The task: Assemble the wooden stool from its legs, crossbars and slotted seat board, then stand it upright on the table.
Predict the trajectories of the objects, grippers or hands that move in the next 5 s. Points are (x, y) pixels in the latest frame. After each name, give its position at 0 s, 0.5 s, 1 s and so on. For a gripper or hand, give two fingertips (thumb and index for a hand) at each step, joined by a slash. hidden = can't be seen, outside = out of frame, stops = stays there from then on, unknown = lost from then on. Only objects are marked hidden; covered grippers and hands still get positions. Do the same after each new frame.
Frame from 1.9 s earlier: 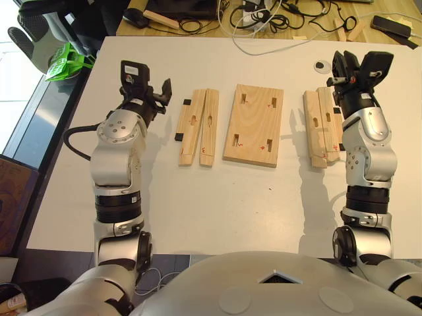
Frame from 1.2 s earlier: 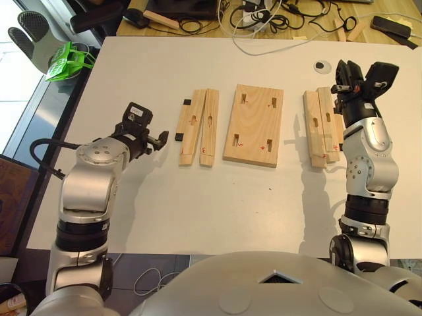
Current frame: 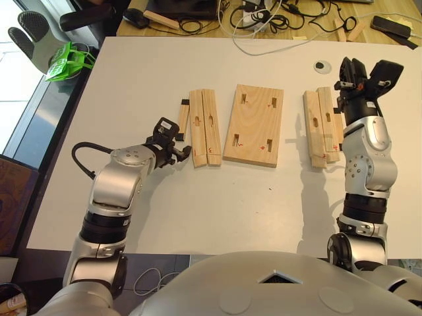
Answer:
wooden crossbar with black ends: (183, 120) (183, 120) (187, 118) (182, 88) (215, 27) (241, 29) (262, 42) (288, 36) (323, 18) (331, 45) (340, 74)
left gripper: (169, 138)/(191, 147) (173, 134)/(191, 136) (177, 128)/(189, 131) (169, 103)/(184, 105) (200, 41)/(216, 52) (219, 42)/(233, 57) (234, 55)/(246, 72) (224, 48)/(244, 68) (174, 26)/(213, 53) (158, 37)/(199, 41) (161, 56)/(195, 43)
right gripper: (346, 57)/(354, 58) (332, 45)/(340, 46) (346, 7)/(356, 8) (344, 5)/(356, 7) (279, 1)/(292, 2) (263, 8)/(279, 1) (263, 16)/(280, 8) (283, 16)/(296, 13) (327, 5)/(340, 4) (332, 32)/(344, 32) (337, 61)/(348, 63)

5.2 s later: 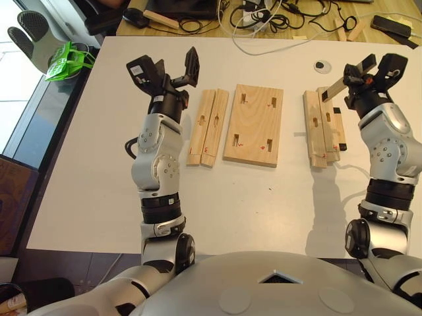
wooden crossbar with black ends: (349, 78) (329, 100) (322, 101) (322, 104) (320, 105) (311, 100) (299, 90) (294, 85) (295, 86) (295, 85) hidden
wooden leg marked 2: (315, 129) (313, 129) (310, 131) (310, 132) (309, 132) (301, 126) (291, 114) (287, 110) stops
right gripper: (347, 65)/(356, 69) (327, 88)/(337, 90) (318, 90)/(329, 92) (318, 94)/(329, 96) (316, 95)/(326, 97) (308, 90)/(318, 92) (298, 80)/(307, 81) (296, 30)/(313, 31) (296, 23)/(317, 24) (277, 15)/(306, 16) (273, 16)/(302, 17)

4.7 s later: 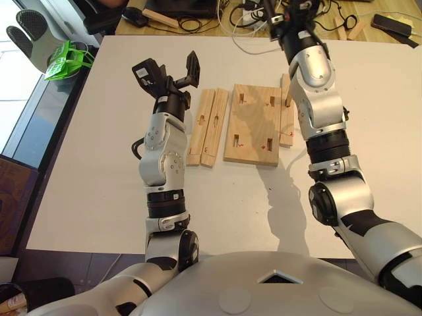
wooden crossbar with black ends: (293, 84) hidden hidden hidden hidden hidden hidden (328, 8) (280, 9) (276, 10) (275, 14)
wooden leg marked 2: (287, 110) (291, 109) (295, 109) (298, 108) (297, 103) (297, 99) (300, 84) (308, 38) (266, 39) (258, 44) (259, 50)
left gripper: (164, 65)/(194, 50) (164, 64)/(194, 50) (164, 64)/(194, 50) (165, 64)/(194, 50) (163, 64)/(193, 50) (162, 64)/(191, 49) (161, 62)/(189, 44) (169, 46)/(193, 22) (199, 25)/(226, 0) (209, 31)/(222, 12) (210, 39)/(219, 26)
right gripper: (266, 0)/(300, 0) (278, 26)/(303, 28) (289, 53)/(306, 56) (298, 74)/(308, 79) (296, 76)/(306, 79) (294, 79)/(305, 79) (294, 68)/(306, 66) (289, 18)/(302, 19) (239, 17)/(242, 37) (233, 26)/(233, 50) (232, 33)/(232, 57)

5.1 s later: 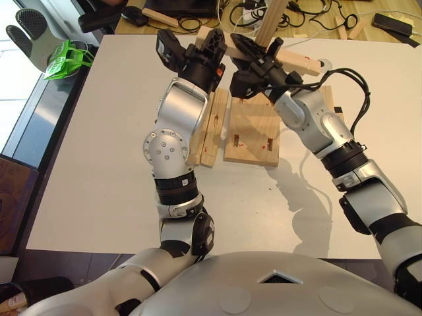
wooden crossbar with black ends: (274, 14) (245, 9) (214, 4) (204, 2) (209, 2) (231, 38) (241, 98) (246, 104) (249, 118) (248, 117) (244, 118)
wooden leg marked 1: (200, 127) (200, 127) (200, 127) (200, 127) (194, 125) (193, 125) stops
wooden leg marked 2: (259, 51) (218, 39) (190, 26) (187, 18) (191, 19) (193, 41) (204, 85) (209, 88) (212, 100) (211, 99) (207, 103)
left gripper: (210, 41)/(218, 28) (176, 23)/(184, 8) (146, 4)/(155, 0) (141, 0)/(152, 0) (147, 0)/(159, 0) (154, 0)/(171, 0) (175, 48)/(197, 47) (185, 55)/(206, 54) (192, 73)/(212, 74) (180, 62)/(204, 63) (115, 10)/(158, 10)
right gripper: (231, 34)/(232, 59) (240, 71)/(240, 93) (282, 128)/(282, 138) (294, 155)/(294, 161) (270, 154)/(271, 160) (286, 111)/(286, 115) (313, 97)/(309, 102) (312, 97)/(309, 102) stops

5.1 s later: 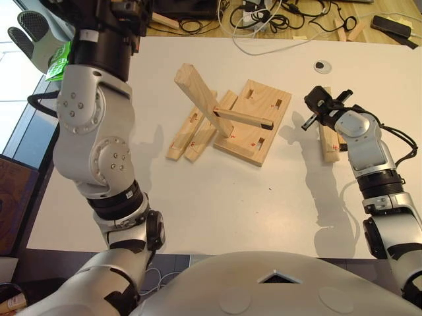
wooden crossbar with black ends: (243, 118) (255, 112) (258, 111) (261, 107) stops
wooden leg marked 1: (191, 125) (191, 124) (191, 124) (191, 124) (191, 124) (191, 124) (191, 124) (191, 124) (193, 122) (150, 66) hidden
wooden leg marked 2: (206, 103) (216, 104) (218, 104) (220, 101) stops
slotted wooden seat board: (253, 122) (253, 116) (253, 115) (256, 114) stops
left gripper: (102, 0)/(148, 0) (168, 31)/(206, 36) (168, 0)/(214, 0) (192, 7)/(231, 9) (174, 53)/(215, 59) (145, 109)/(190, 118) (150, 131)/(190, 141) (162, 138)/(190, 146) (171, 139)/(191, 145) (136, 88)/(158, 89) outside
right gripper: (309, 97)/(305, 101) (309, 92)/(305, 96) (310, 90)/(307, 94) (303, 91)/(300, 96) (315, 82)/(324, 83) (332, 70)/(355, 66) (344, 54)/(372, 51) (341, 47)/(371, 43) (341, 39)/(372, 33) (369, 14)/(399, 11) outside
human hand on the right: outside (105, 22)/(114, 33) (99, 25)/(108, 36) (97, 32)/(107, 41) (100, 27)/(109, 38) (105, 20)/(113, 33) (98, 22)/(108, 35) (94, 24)/(106, 36) (88, 29)/(101, 42) (90, 26)/(101, 39) outside

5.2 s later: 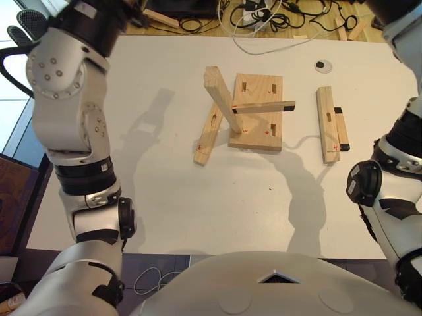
wooden leg marked 1: hidden (195, 4) (231, 8) (236, 13) (268, 39) (301, 65) (326, 90) (325, 95) (326, 98) (327, 102) (325, 105)
left gripper: outside (177, 0)/(212, 6) (206, 1)/(231, 32) (204, 10)/(228, 42) (202, 45)/(228, 72) (199, 81)/(228, 103) (199, 112)/(231, 130) (213, 121)/(243, 139) (219, 125)/(248, 143) (216, 124)/(244, 141) (216, 123)/(243, 140)
right gripper: outside outside outside outside outside outside (356, 46)/(366, 50) (351, 55)/(363, 58) (353, 60)/(365, 62) (357, 65)/(368, 69) (358, 70)/(369, 74)
human hand on the right: outside outside (86, 17)/(96, 25) (88, 17)/(98, 26) (96, 14)/(105, 25) (103, 12)/(112, 24) (109, 11)/(118, 23) (110, 14)/(119, 26) (110, 17)/(119, 28) (108, 20)/(117, 29) (107, 23)/(115, 33)

